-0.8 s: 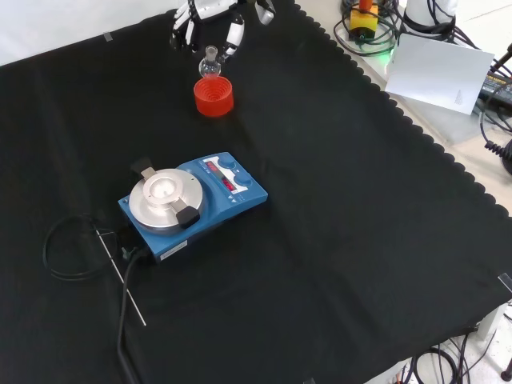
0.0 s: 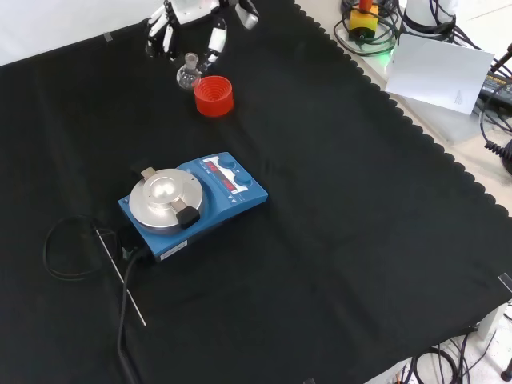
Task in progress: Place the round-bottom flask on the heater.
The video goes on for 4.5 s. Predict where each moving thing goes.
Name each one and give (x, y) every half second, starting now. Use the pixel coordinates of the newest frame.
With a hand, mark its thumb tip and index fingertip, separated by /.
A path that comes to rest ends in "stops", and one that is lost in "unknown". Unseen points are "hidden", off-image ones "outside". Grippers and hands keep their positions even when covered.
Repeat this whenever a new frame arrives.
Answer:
clear round-bottom flask: (189, 74) (172, 93) (158, 115) (157, 139) (157, 155) (163, 168) (165, 177) (163, 181) stops
robot hand: (201, 69)/(177, 62) (184, 88)/(159, 82) (170, 110)/(144, 104) (170, 133)/(142, 130) (171, 150)/(142, 148) (176, 161)/(144, 162) (179, 168)/(147, 171) (176, 172)/(147, 173) (174, 172)/(145, 173) (172, 174)/(144, 176)

